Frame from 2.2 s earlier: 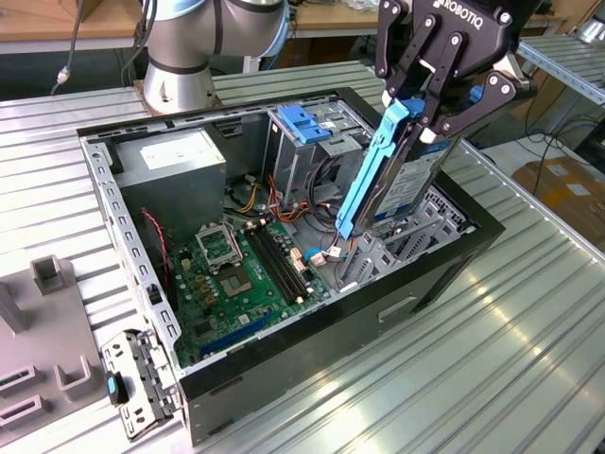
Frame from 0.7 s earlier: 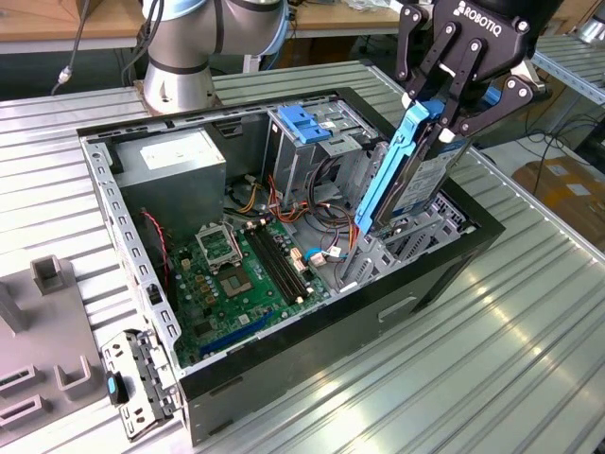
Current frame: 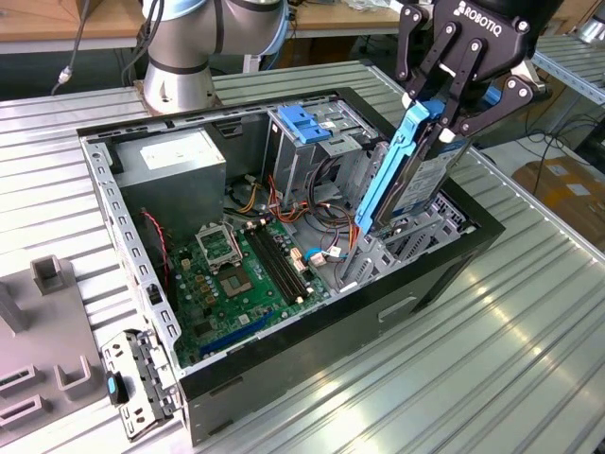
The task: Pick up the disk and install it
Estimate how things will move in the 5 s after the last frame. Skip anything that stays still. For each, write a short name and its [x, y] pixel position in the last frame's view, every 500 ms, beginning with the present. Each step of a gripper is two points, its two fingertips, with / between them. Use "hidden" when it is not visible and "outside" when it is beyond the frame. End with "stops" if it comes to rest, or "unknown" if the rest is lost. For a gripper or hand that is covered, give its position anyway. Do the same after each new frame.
hard disk in blue caddy: [427, 163] [431, 168] [432, 172] [430, 175] [428, 178] [426, 180] [424, 184] [421, 189] [415, 200] [411, 206] [406, 212]
gripper: [410, 136]/[430, 154] [419, 146]/[437, 162] [418, 148]/[436, 164] [417, 150]/[434, 167] [416, 153]/[433, 169] [414, 155]/[431, 171] [413, 158]/[430, 175] [410, 164]/[426, 181] [405, 174]/[420, 190] [400, 182]/[416, 198] [397, 188]/[412, 204]

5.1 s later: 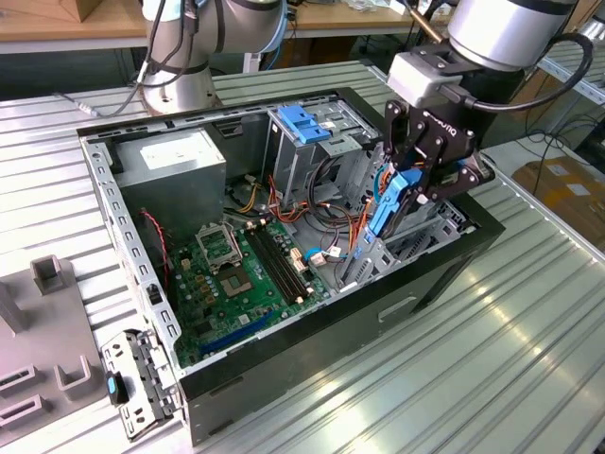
hard disk in blue caddy: [406, 214] [403, 219] [400, 225] [390, 243] stops
gripper: [396, 190]/[411, 206] [393, 196]/[407, 212] [392, 196]/[407, 212] [390, 192]/[411, 215] [394, 199]/[405, 210] [399, 204]/[400, 205] [399, 204]/[400, 205] [401, 204]/[401, 204] [403, 203]/[404, 203] [406, 202]/[406, 202] [409, 201]/[409, 201]

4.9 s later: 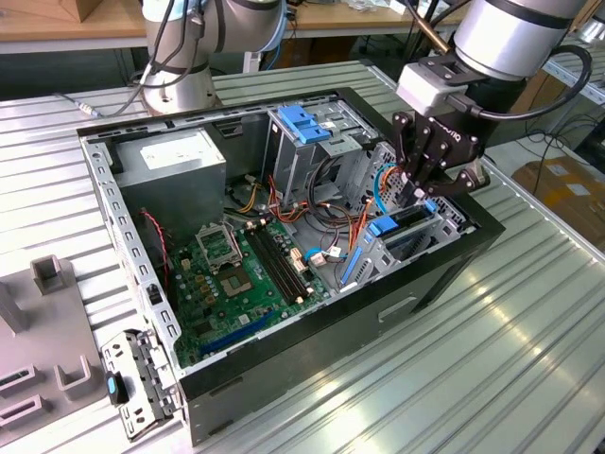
gripper: [408, 201]/[408, 201] [413, 199]/[413, 199] [417, 197]/[417, 197] [421, 195]/[421, 196] [423, 195]/[424, 195] [423, 195]/[424, 195] [423, 195]/[424, 195] [423, 195]/[424, 195] [424, 194]/[424, 194] stops

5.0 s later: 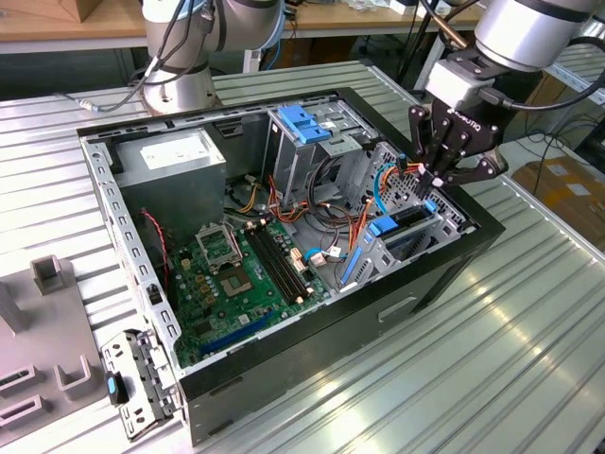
gripper: [424, 190]/[425, 190] [424, 184]/[425, 185] [426, 181]/[427, 181] [427, 180]/[427, 181] [427, 180]/[428, 181] [428, 180]/[428, 180] [429, 180]/[429, 180] [430, 178]/[431, 178] [434, 175]/[435, 176] stops

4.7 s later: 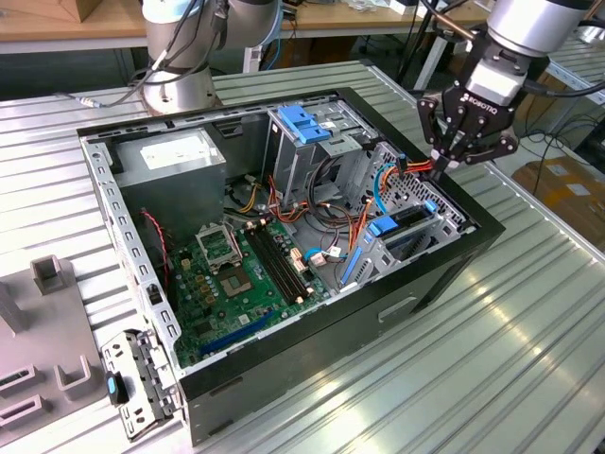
gripper: [437, 172]/[437, 172] [436, 171]/[437, 171] [437, 169]/[437, 169] [437, 168]/[437, 168] [436, 168]/[437, 168] [436, 167]/[437, 167] [433, 162]/[434, 162] [431, 158]/[432, 158] [430, 155]/[430, 155] stops

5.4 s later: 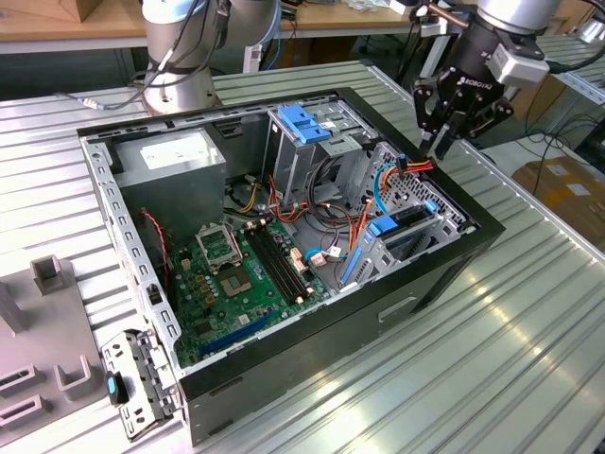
gripper: [425, 150]/[438, 152] [430, 153]/[445, 155] [429, 155]/[444, 158] [427, 159]/[442, 161] [426, 160]/[441, 162] [428, 161]/[439, 162] [432, 159]/[437, 160] [433, 159]/[438, 159] [433, 159]/[437, 159] [432, 160]/[436, 160] [428, 163]/[432, 163]

